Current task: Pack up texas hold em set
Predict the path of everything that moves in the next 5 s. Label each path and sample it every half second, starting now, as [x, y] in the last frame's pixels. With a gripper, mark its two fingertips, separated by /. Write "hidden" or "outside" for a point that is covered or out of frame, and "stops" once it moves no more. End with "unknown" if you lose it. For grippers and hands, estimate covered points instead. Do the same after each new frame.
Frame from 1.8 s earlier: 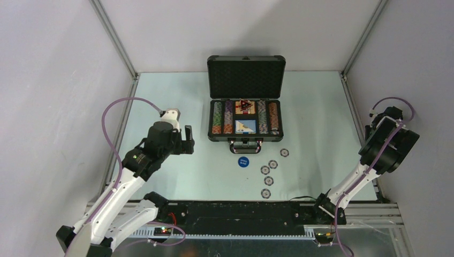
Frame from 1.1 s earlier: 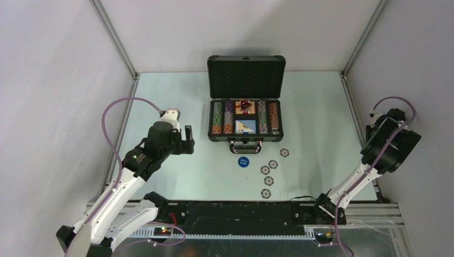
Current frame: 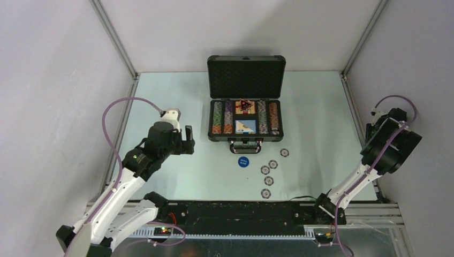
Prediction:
robot's left gripper: [174, 141]/[194, 142] [174, 141]/[194, 142] [174, 141]/[194, 142] [174, 141]/[194, 142] [170, 139]/[191, 140] [153, 128]/[175, 126] [149, 128]/[169, 126] [146, 128]/[165, 123] stops
robot's right gripper: [367, 147]/[372, 148] [368, 150]/[374, 150] [371, 151]/[374, 152] [370, 150]/[373, 151] [362, 116]/[368, 117] [304, 110]/[311, 110] [288, 122]/[295, 121] [287, 129]/[294, 127] [278, 129]/[297, 124] [281, 130]/[301, 126] [291, 125]/[310, 125]

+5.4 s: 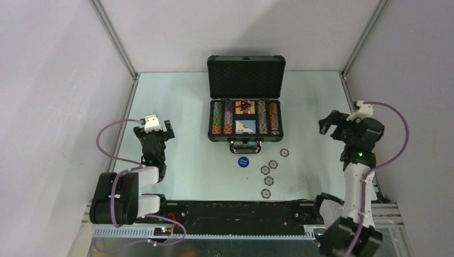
robot's right gripper: [320, 121]/[339, 125] [339, 125]/[358, 130] [362, 143]/[382, 145] [374, 154]/[384, 153] [372, 156]/[384, 154] [367, 161]/[377, 160] [366, 157]/[376, 155] [367, 157]/[376, 155] [367, 156]/[376, 155] [374, 149]/[382, 148] [368, 159]/[376, 157]

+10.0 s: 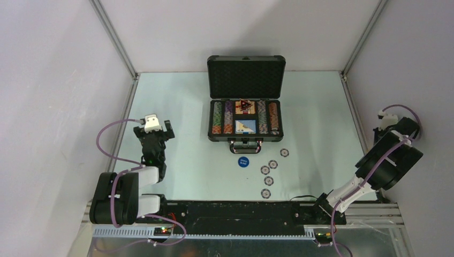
robot's right gripper: [377, 149]/[379, 149] [378, 140]/[379, 140] [372, 143]/[374, 143] [368, 146]/[372, 146] [369, 148]/[372, 148] [368, 149]/[371, 149] [369, 150]/[372, 151] [370, 151]/[373, 151] [367, 152]/[371, 152] [370, 153]/[374, 153] [371, 154]/[375, 153]

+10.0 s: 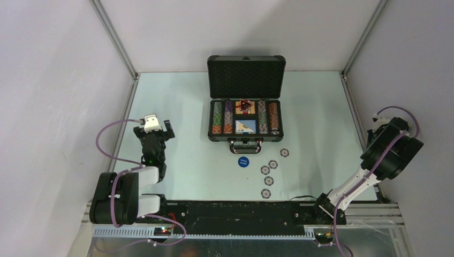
robot's right gripper: [369, 152]/[373, 153] [371, 158]/[375, 159] [372, 162]/[377, 162] [374, 168]/[378, 168] [375, 171]/[379, 172] [378, 172]/[382, 173] [375, 171]/[381, 172] [380, 172]/[386, 173] [380, 171]/[386, 171] [376, 169]/[382, 169] [375, 171]/[380, 172]

